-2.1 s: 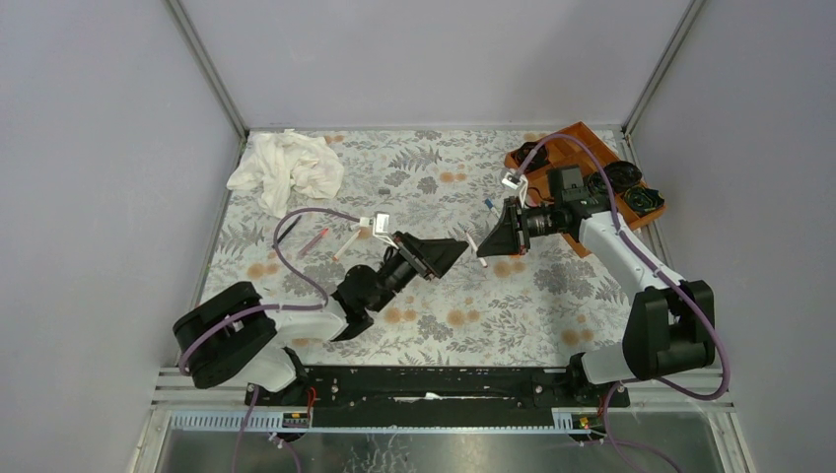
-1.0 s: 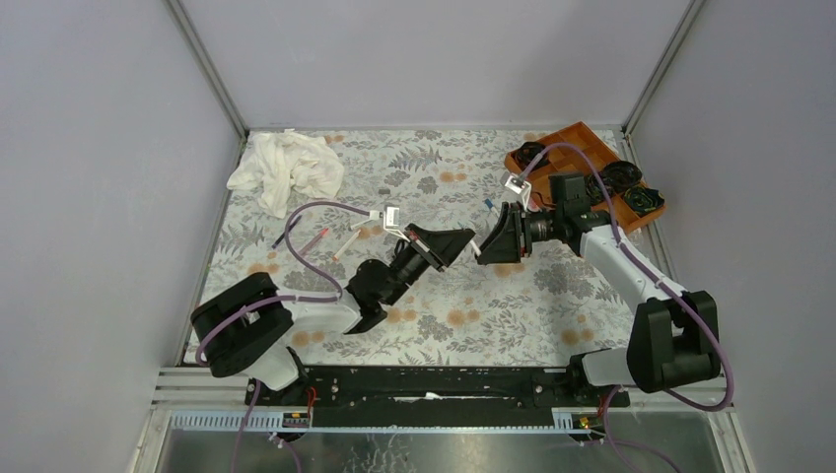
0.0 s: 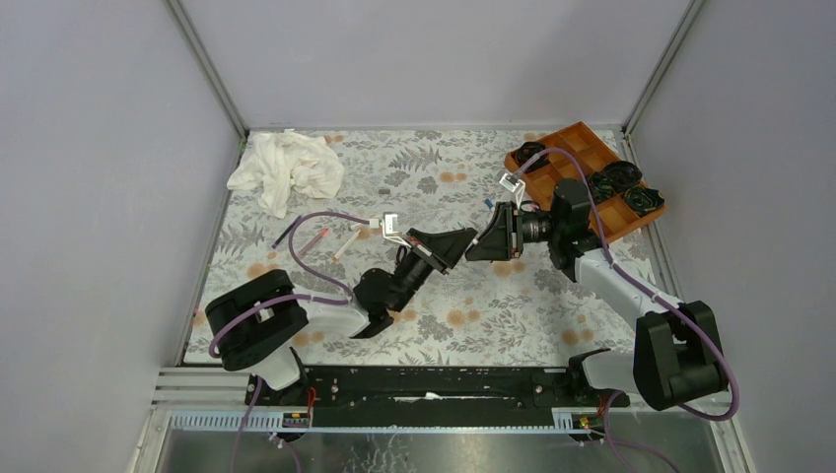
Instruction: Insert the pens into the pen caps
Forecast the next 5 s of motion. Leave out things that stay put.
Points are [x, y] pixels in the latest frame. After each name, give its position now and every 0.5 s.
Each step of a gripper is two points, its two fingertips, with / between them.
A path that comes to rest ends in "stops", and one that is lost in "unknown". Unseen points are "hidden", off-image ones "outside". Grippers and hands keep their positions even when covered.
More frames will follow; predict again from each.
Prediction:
red pen cap: hidden hidden hidden [384, 294] [384, 294] [384, 294] [384, 294] [384, 295] [403, 275] [432, 253] [450, 238]
robot's left gripper: [473, 227]/[473, 227] [473, 227]/[473, 227] [441, 229]/[453, 233] [399, 263]/[428, 272] [388, 277]/[407, 290] [385, 284]/[395, 293] [383, 289]/[390, 294] [388, 294]/[388, 294] [414, 267]/[414, 267] [434, 247]/[434, 247] [449, 229]/[449, 229]

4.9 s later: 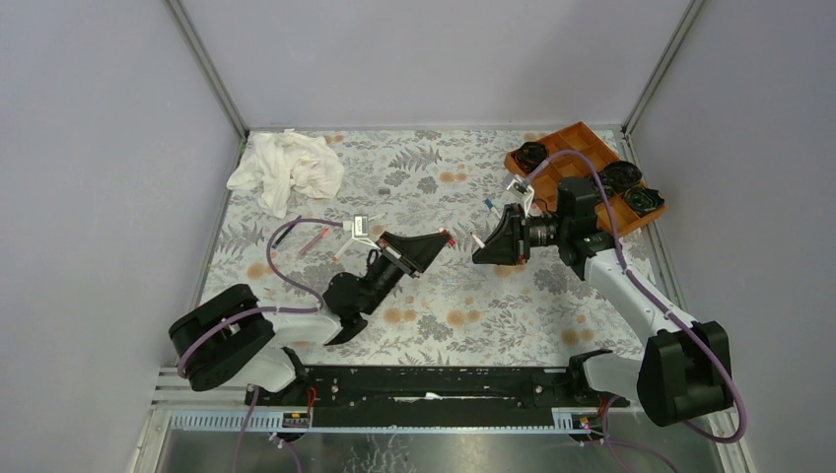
red pen cap: [449, 239] [453, 228] [456, 223] [459, 223] [461, 223] [461, 224] [460, 224] [461, 226] [464, 229] [470, 234] [478, 240]
robot's left gripper: [447, 231]/[447, 231] [452, 220]/[452, 220] [455, 217]/[455, 217] [459, 218]/[459, 218] [459, 218]/[459, 218] [458, 219]/[458, 219] [458, 220]/[458, 220] [460, 221]/[460, 221] [464, 224]/[464, 224] [472, 230]/[472, 230] [481, 236]/[481, 236]

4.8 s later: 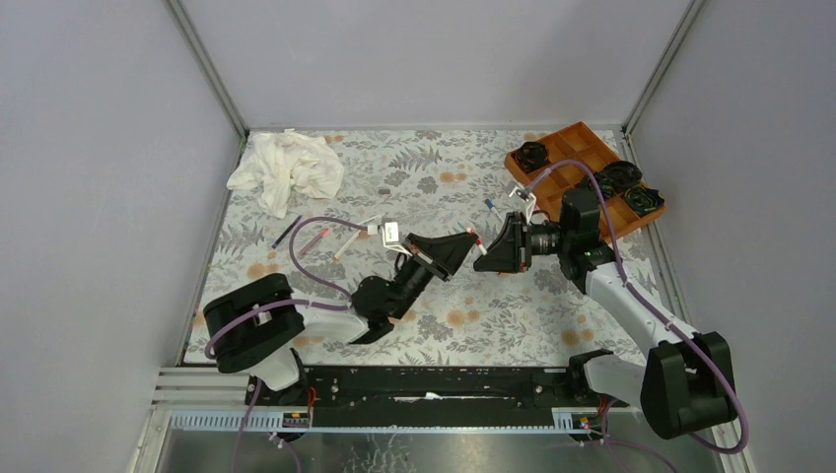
robot's left gripper: [476, 235]/[476, 235] [486, 245]/[486, 245] [485, 253]/[485, 253] [481, 250]/[481, 250] [485, 264]/[489, 266] [454, 263]/[466, 272] [461, 237]/[475, 250] [475, 228]/[483, 235] [480, 229]/[480, 229] [485, 233]/[485, 233] [484, 236]/[484, 236]

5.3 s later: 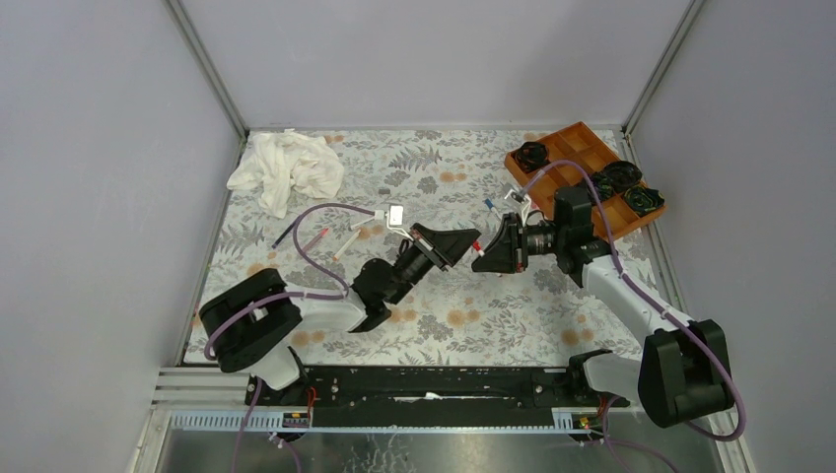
white pen with red tip: [486, 259] [486, 264] [488, 272] [495, 286] [498, 252] [474, 218] [485, 212] [487, 225] stops
red pen cap: [475, 244] [474, 250] [475, 259] [481, 274] [485, 238] [459, 206] [473, 199] [475, 212] stops
robot's left gripper: [478, 230]/[478, 230] [471, 228]/[478, 230] [426, 233]/[440, 248] [410, 237]/[430, 256] [407, 241]/[430, 256] [393, 242]/[412, 256] [389, 249]/[407, 259] [384, 255]/[402, 264] [383, 257]/[402, 265] [384, 243]/[414, 250] [351, 215]/[385, 223]
robot's right gripper: [471, 267]/[471, 266] [467, 270]/[467, 268] [476, 286]/[475, 284] [478, 294]/[477, 292] [482, 260]/[482, 258] [463, 227]/[463, 225] [477, 217]/[479, 216] [484, 233]/[486, 232] [487, 230]/[495, 227] [484, 213]/[498, 203] [486, 264]/[496, 241]

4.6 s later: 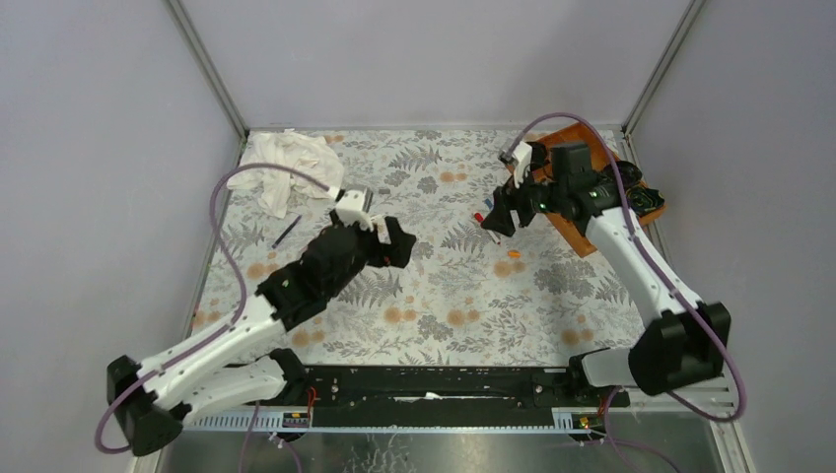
white pen with orange tip: hidden [347, 243] [347, 243] [347, 243] [351, 250] [362, 261] [400, 253] [439, 244] [458, 240] [458, 244] [459, 253]
robot's left gripper: [380, 231]/[414, 237] [346, 222]/[379, 230] [338, 237]/[357, 242] [346, 243]/[354, 244] [350, 245]/[351, 245] [363, 261]/[363, 261] [422, 264]/[422, 264] [453, 241]/[453, 241] [463, 244]/[463, 244] [452, 242]/[463, 245] [459, 236]/[464, 239]
robot's right gripper: [482, 225]/[495, 208] [486, 265]/[494, 241] [486, 265]/[493, 241] [486, 265]/[494, 241] [487, 265]/[494, 241] [485, 268]/[487, 246] [460, 277]/[465, 265] [454, 268]/[460, 258] [456, 264]/[457, 263] [456, 269]/[457, 268] [458, 278]/[457, 277]

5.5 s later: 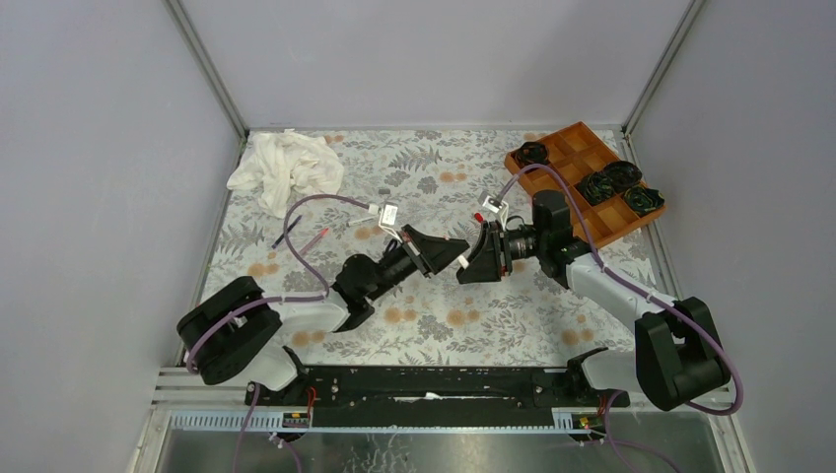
white pen with orange tip: [461, 257] [466, 258] [466, 256] [465, 255] [481, 243] [521, 217] [551, 205] [572, 201] [579, 200] stops
orange pen cap: hidden hidden hidden hidden hidden [513, 253] [513, 253] hidden hidden hidden [482, 274]
robot's left gripper: [468, 241]/[468, 241] [474, 242]/[474, 242] [470, 238]/[471, 238] [468, 237]/[471, 239] [428, 225]/[443, 233] [449, 241]/[469, 241] [484, 254]/[495, 278] [510, 242]/[506, 267] [513, 246]/[509, 261] [511, 247]/[509, 256] [492, 265]/[492, 265]
robot's right gripper: [458, 280]/[456, 275] [457, 274]/[456, 270] [457, 272]/[456, 271] [457, 274]/[456, 272] [468, 258]/[468, 255] [519, 224]/[521, 222] [548, 216]/[551, 215] [564, 215]/[567, 215] stops

